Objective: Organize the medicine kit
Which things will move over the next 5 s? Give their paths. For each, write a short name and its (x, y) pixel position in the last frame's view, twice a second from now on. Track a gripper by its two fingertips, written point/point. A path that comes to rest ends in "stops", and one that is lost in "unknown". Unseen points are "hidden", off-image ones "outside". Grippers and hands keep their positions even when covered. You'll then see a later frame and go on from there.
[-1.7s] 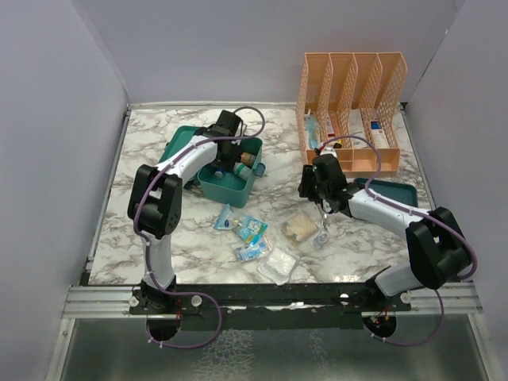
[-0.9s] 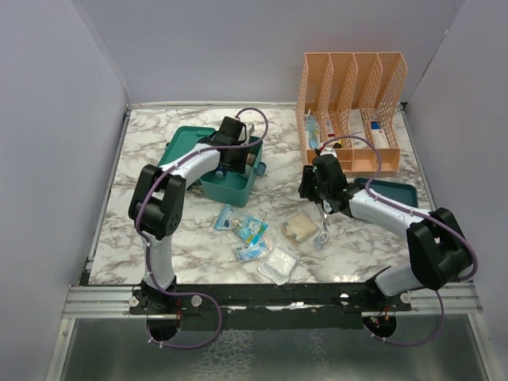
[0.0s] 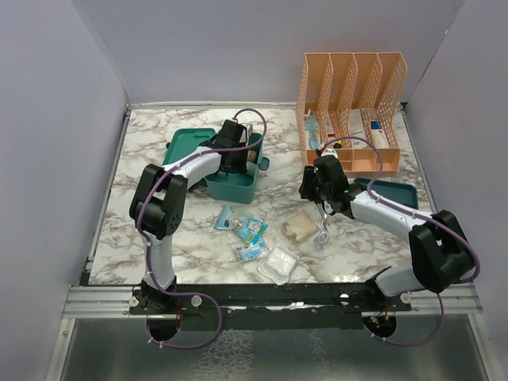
long blue and yellow plastic packet: (240, 225) (240, 225) (240, 225) (240, 225) (240, 225) (240, 225) (239, 224) (237, 223) (231, 209) (230, 188) (233, 165)
robot's left gripper: (244, 171)/(246, 171) (247, 173)/(249, 173) (246, 169)/(250, 169) (240, 150)/(250, 151) (207, 124)/(234, 128) (196, 114)/(228, 119) (193, 115)/(225, 118) (194, 116)/(226, 119) (183, 108)/(216, 105) (180, 132)/(207, 124) (194, 154)/(212, 149)
robot's right gripper: (300, 189)/(311, 190) (301, 189)/(311, 189) (300, 189)/(310, 188) (291, 189)/(301, 187) (263, 216)/(274, 207) (239, 221)/(247, 210) (238, 227)/(246, 217) (239, 221)/(241, 218) (236, 207)/(238, 205) (248, 165)/(250, 163) (246, 143)/(247, 141)

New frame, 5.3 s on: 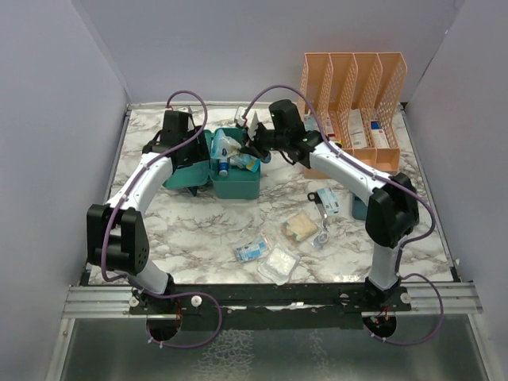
long blue and yellow plastic packet: (235, 152) (234, 160) (233, 167) (234, 169) (238, 171) (238, 175) (239, 176) stops
robot's left gripper: (191, 158)/(207, 154) (178, 151)/(195, 146) (184, 146)/(201, 142) (192, 139)/(209, 136) (198, 145)/(214, 141) (201, 143)/(216, 140) (199, 142)/(215, 138) (198, 143)/(214, 139) (198, 139)/(215, 135) (197, 140)/(215, 136) (207, 153)/(223, 150)
robot's right gripper: (239, 151)/(240, 149) (240, 166)/(240, 164) (236, 167)/(236, 164) (239, 171)/(239, 169) (246, 176)/(247, 173) (246, 181)/(247, 178) (243, 183)/(244, 181) (243, 186)/(244, 179) (239, 177)/(242, 166) (244, 148)/(252, 138) (257, 140)/(269, 136)

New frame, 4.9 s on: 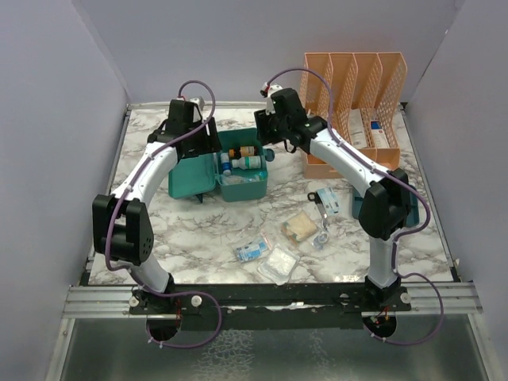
teal medicine box with hinged lid: (219, 165) (219, 165) (220, 165) (221, 165) (223, 166) (226, 173) (228, 178) (232, 176) (232, 176) (240, 170) (252, 155)
long blue and yellow plastic packet: (240, 179) (240, 179) (241, 179) (242, 181) (242, 183) (241, 193) (238, 198) (237, 198) (237, 198) (239, 193) (246, 174)
white bottle with green label: (247, 163) (247, 163) (248, 164) (251, 166) (254, 168) (256, 179) (253, 189) (252, 190) (252, 190) (255, 187) (269, 169)
brown bottle with orange cap: (242, 152) (242, 152) (244, 153) (248, 155) (253, 157) (258, 167) (259, 177) (260, 179) (260, 179) (263, 176) (277, 161)
small blue and white tube: (225, 164) (225, 164) (227, 164) (230, 164) (234, 165) (238, 172) (240, 176) (240, 176) (240, 176) (245, 172) (261, 158)
robot's left gripper: (205, 150)/(221, 148) (213, 151)/(221, 151) (215, 149)/(219, 150) (216, 149)/(221, 150) (221, 149)/(226, 152) (224, 141)/(231, 143) (223, 140)/(233, 142) (187, 153)/(215, 151) (208, 208)/(219, 206) (214, 197)/(223, 195) (221, 167)/(231, 165)
robot's right gripper: (257, 138)/(269, 134) (261, 148)/(273, 145) (265, 147)/(276, 145) (266, 149)/(277, 147) (261, 148)/(270, 147) (266, 172)/(273, 172) (265, 181)/(278, 182) (280, 168)/(294, 166) (294, 198)/(306, 197) (292, 213)/(303, 210) (286, 221)/(297, 218)

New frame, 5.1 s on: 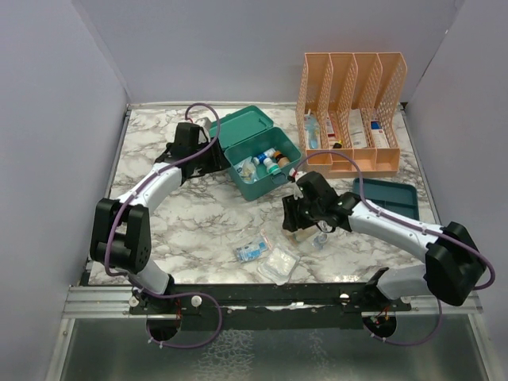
clear bag of beige gloves: (299, 227) (300, 226) (301, 219) (294, 187) (274, 155) (256, 150) (252, 161) (250, 175) (250, 176) (248, 176) (246, 175)
white bottle with green label: (271, 166) (271, 166) (271, 166) (271, 166) (271, 166) (271, 168) (269, 173) stops
brown bottle with orange cap: (279, 158) (279, 158) (279, 158) (279, 158) (279, 158) (280, 161) (281, 168) (279, 172) stops
small blue and white tube: (264, 156) (264, 156) (264, 156) (264, 156) (264, 156) hidden hidden hidden (267, 166) hidden hidden
robot's left gripper: (220, 166)/(230, 165) (212, 164)/(222, 162) (208, 160)/(219, 158) (214, 162)/(226, 160) (224, 158)/(235, 154) (229, 157)/(232, 156) (224, 158)/(227, 158) (218, 160)/(227, 159) (217, 152)/(228, 151) (208, 152)/(220, 150) (206, 152)/(218, 150)
robot's right gripper: (285, 225)/(297, 221) (294, 225)/(305, 224) (297, 218)/(299, 218) (302, 188)/(304, 188) (280, 144)/(282, 143) (259, 143)/(261, 142) (251, 157)/(252, 154) (248, 163)/(253, 156) (249, 169)/(259, 167) (250, 178)/(257, 178) (250, 175)/(252, 175)

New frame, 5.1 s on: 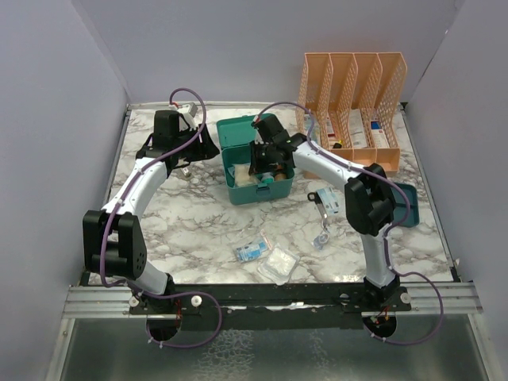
robot's left gripper: (206, 152)/(218, 151) (205, 153)/(217, 151) (205, 153)/(217, 152) (204, 153)/(217, 152) (204, 153)/(217, 152) (200, 136)/(213, 136) (175, 126)/(201, 126) (207, 173)/(227, 178) (249, 216)/(262, 228) (246, 232)/(255, 241) (241, 240)/(251, 247)
robot's right gripper: (249, 174)/(250, 174) (241, 171)/(244, 171) (241, 170)/(247, 169) (235, 176)/(239, 174) (237, 181)/(248, 178) (237, 169)/(248, 167) (256, 160)/(267, 158) (273, 189)/(282, 185) (293, 203)/(304, 202) (302, 207)/(313, 208) (302, 210)/(313, 211)

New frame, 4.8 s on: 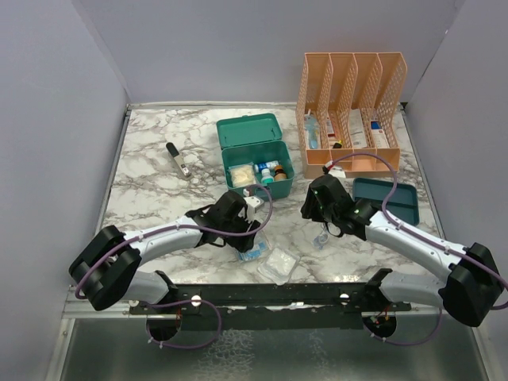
clear bag of blue and white sachets: (252, 249) (248, 248) (249, 202) (250, 157) (250, 112) (249, 106) (246, 103) (243, 101) (252, 99) (244, 124) (239, 147)
robot's left gripper: (242, 238)/(253, 247) (246, 241)/(247, 242) (245, 226)/(245, 226) (252, 162)/(252, 162) (242, 114)/(242, 114) (241, 108)/(241, 108) (238, 106)/(238, 106) (235, 105)/(236, 104) (217, 126)/(227, 120) (201, 143)/(214, 138) (200, 158)/(213, 154)
robot's right gripper: (302, 209)/(313, 210) (302, 210)/(313, 212) (300, 205)/(310, 206) (284, 159)/(297, 159) (264, 128)/(275, 129) (251, 111)/(262, 112) (243, 112)/(252, 113) (245, 109)/(247, 109) (257, 105)/(257, 105) (249, 134)/(250, 134) (245, 157)/(247, 158)

